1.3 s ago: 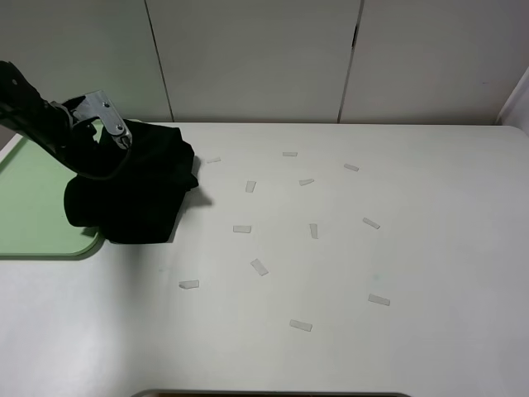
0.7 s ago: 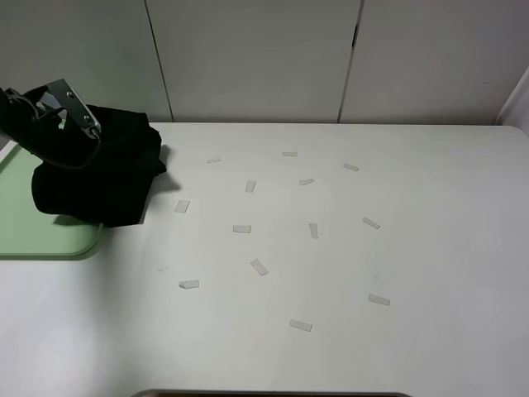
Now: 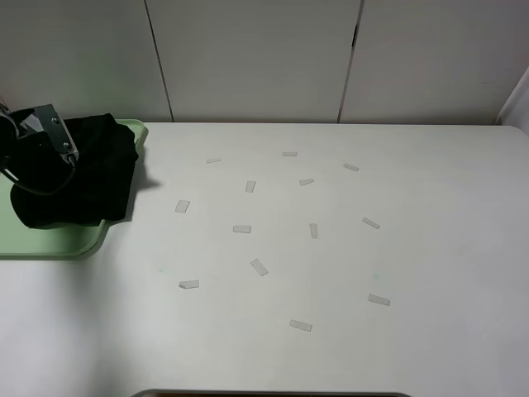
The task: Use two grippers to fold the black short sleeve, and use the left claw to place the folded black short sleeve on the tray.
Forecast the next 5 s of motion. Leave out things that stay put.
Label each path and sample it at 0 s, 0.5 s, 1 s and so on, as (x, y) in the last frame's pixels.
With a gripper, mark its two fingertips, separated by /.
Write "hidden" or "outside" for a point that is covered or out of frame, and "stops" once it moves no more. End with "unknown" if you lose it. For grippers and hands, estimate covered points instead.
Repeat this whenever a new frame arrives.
folded black shirt: (73, 171) (58, 171) (50, 172) stops
left gripper: (73, 179)/(70, 183) (57, 178)/(54, 181) (44, 168)/(40, 178) (48, 156)/(40, 173) (87, 169)/(74, 183) (121, 164)/(103, 181) (154, 132)/(124, 147) outside outside outside outside

